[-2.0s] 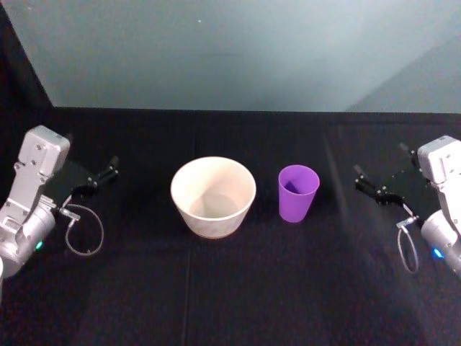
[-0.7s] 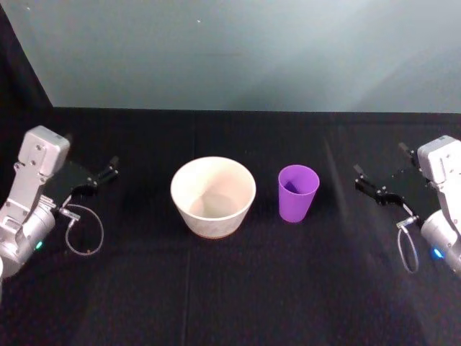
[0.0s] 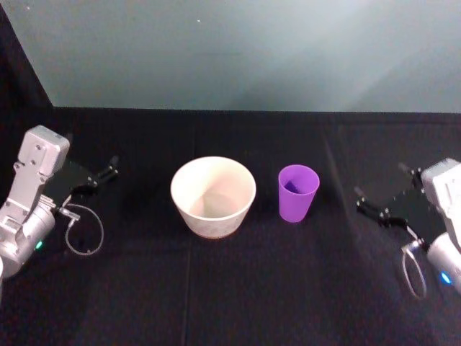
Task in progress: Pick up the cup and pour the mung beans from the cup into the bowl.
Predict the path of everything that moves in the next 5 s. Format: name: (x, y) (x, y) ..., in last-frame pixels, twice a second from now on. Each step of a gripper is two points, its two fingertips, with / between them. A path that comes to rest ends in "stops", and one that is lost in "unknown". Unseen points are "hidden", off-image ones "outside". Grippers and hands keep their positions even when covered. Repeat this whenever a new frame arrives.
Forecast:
purple plastic cup: (297, 192) (297, 192) (297, 192) (297, 192) (297, 190) (299, 191) (301, 187) (309, 167) (313, 157) stops
robot's right gripper: (358, 191)/(399, 167) (341, 213)/(381, 187) (306, 212)/(342, 186) (287, 203)/(322, 180) (280, 196)/(314, 174) (271, 194)/(305, 172) (276, 185)/(302, 169) (285, 159)/(312, 142) (287, 153)/(315, 136) stops

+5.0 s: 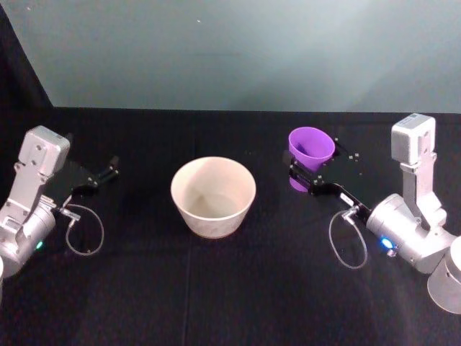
purple plastic cup: (310, 157) (310, 157) (310, 157) (310, 157) (310, 157) (310, 157) (310, 157) (305, 155) (291, 150) (277, 150) (271, 151)
robot's right gripper: (287, 153)/(315, 136) (287, 153)/(315, 136) (287, 153)/(315, 136) (287, 153)/(315, 136) (287, 153)/(315, 136) (287, 153)/(315, 136) (287, 153)/(315, 136) (286, 153)/(314, 134) (266, 158)/(290, 129) (255, 159)/(271, 125) (246, 159)/(255, 123)

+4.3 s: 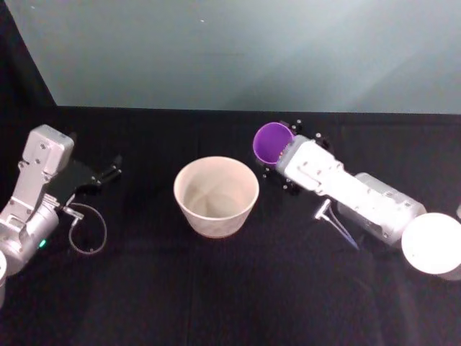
purple plastic cup: (279, 149) (273, 150) (267, 151) (261, 152) (253, 152) (248, 153) (246, 154) stops
green mung beans: hidden hidden hidden hidden (245, 165) (233, 170) (224, 179) (219, 189) (217, 193) (216, 195) (215, 197)
robot's right gripper: (257, 159)/(277, 126) (250, 157)/(262, 121) (246, 162)/(251, 127) (241, 168)/(241, 134) (236, 168)/(230, 136) (234, 170)/(225, 139) (233, 171)/(224, 141) (234, 171)/(225, 141) (235, 170)/(225, 140) (235, 171)/(225, 141) (234, 173)/(223, 144)

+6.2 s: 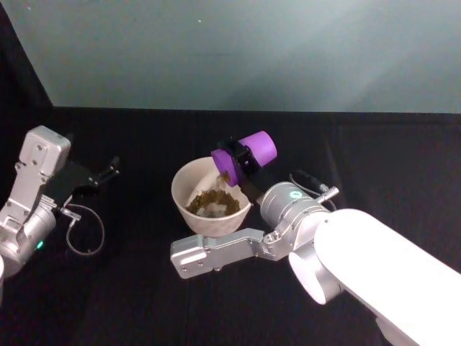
purple plastic cup: (243, 156) (245, 157) (246, 157) (245, 156) (245, 154) (243, 154) (240, 154) (236, 154) (240, 148) (246, 141) (254, 132)
robot's right gripper: (233, 174)/(220, 146) (233, 174)/(220, 146) (233, 175)/(220, 147) (233, 174)/(219, 146) (236, 170)/(219, 145) (236, 170)/(216, 147) (236, 169)/(211, 151) (236, 170)/(209, 154) (235, 170)/(208, 155) (238, 158)/(218, 134) (248, 142)/(245, 109)

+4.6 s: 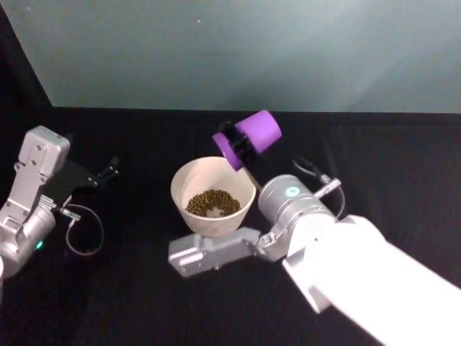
purple plastic cup: (247, 139) (256, 131) (265, 122) (274, 114) (275, 115) (278, 119) (285, 127) (290, 135) (289, 149) (287, 159) (284, 164)
robot's right gripper: (240, 154)/(223, 128) (249, 140)/(249, 106) (252, 127)/(268, 91) (254, 122)/(279, 92) (256, 122)/(282, 94) (255, 122)/(282, 94) (260, 127)/(285, 101) (267, 134)/(291, 114) (266, 148)/(288, 130) (265, 158)/(286, 140) (263, 163)/(284, 145)

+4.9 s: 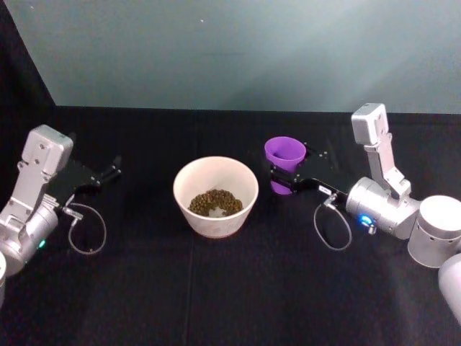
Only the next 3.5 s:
robot's right gripper: (264, 162)/(284, 144) (263, 165)/(286, 146) (263, 158)/(293, 133) (291, 121)/(331, 98) (327, 129)/(368, 113) (329, 142)/(370, 127) stops

